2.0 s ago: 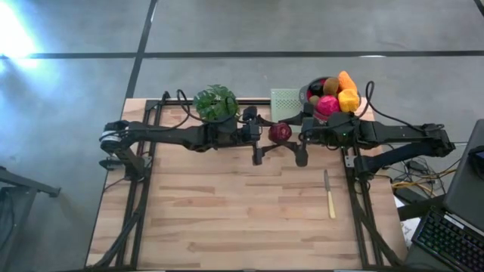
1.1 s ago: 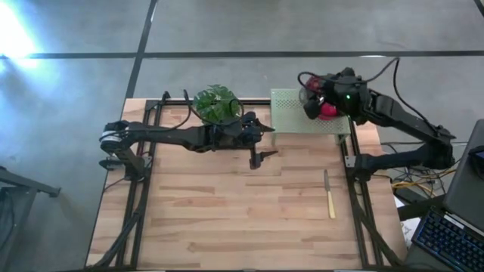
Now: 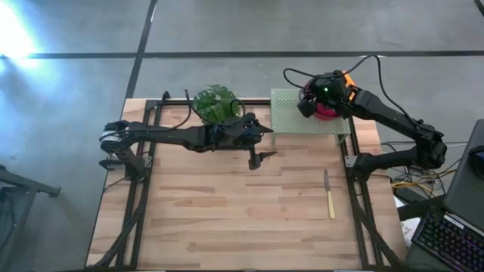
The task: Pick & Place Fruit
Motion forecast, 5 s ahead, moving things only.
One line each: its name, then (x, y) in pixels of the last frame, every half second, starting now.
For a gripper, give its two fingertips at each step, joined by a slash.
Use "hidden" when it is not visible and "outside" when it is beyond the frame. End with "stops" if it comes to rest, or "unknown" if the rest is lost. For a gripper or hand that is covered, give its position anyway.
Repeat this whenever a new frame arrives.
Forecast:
robot's left gripper: (273, 132)/(276, 152) (273, 132)/(276, 152) (273, 132)/(276, 152) (273, 132)/(276, 152) (273, 132)/(276, 152) (272, 132)/(275, 152) (256, 123)/(263, 143) stops
robot's right gripper: (304, 93)/(315, 84) (303, 94)/(314, 84) (303, 95)/(316, 82) (303, 95)/(317, 82) (303, 92)/(317, 78) (298, 87)/(312, 72) (298, 130)/(306, 114) (319, 168)/(329, 158) (331, 190)/(345, 183) (328, 205)/(339, 200) (325, 209)/(335, 206)

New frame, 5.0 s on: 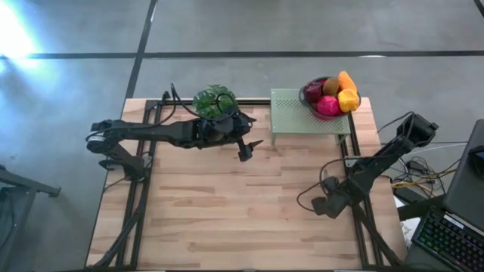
knife with yellow handle: (329, 194) (329, 194) (315, 177) (301, 159) (287, 141) (285, 132) (285, 123) (285, 114) stops
robot's left gripper: (255, 120)/(263, 140) (255, 120)/(263, 140) (252, 117)/(260, 137) (238, 108)/(247, 129) (234, 106)/(242, 127) (234, 107)/(242, 128) (233, 108)/(241, 129) (233, 110)/(240, 131) stops
robot's right gripper: (325, 209)/(335, 206) (331, 209)/(335, 208) (327, 216)/(328, 215) (306, 213)/(307, 211) (293, 160)/(295, 159) (290, 147)/(292, 146) (285, 136)/(288, 136) (288, 129)/(290, 129) (287, 123)/(289, 122) stops

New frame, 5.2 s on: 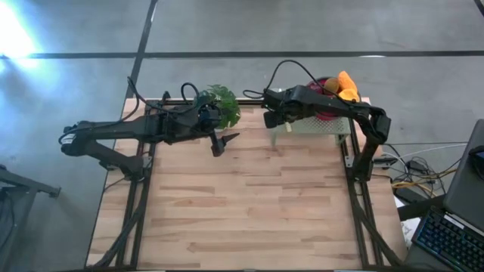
robot's left gripper: (231, 112)/(239, 133) (231, 114)/(238, 134) (220, 142)/(222, 148) (204, 150)/(204, 150) (196, 151)/(196, 151) (197, 155)/(197, 156) (197, 159)/(197, 160) stops
robot's right gripper: (283, 119)/(291, 117) (279, 117)/(284, 115) (287, 152)/(287, 152) (288, 160)/(288, 160) (299, 156)/(299, 156) (300, 160)/(300, 160) stops

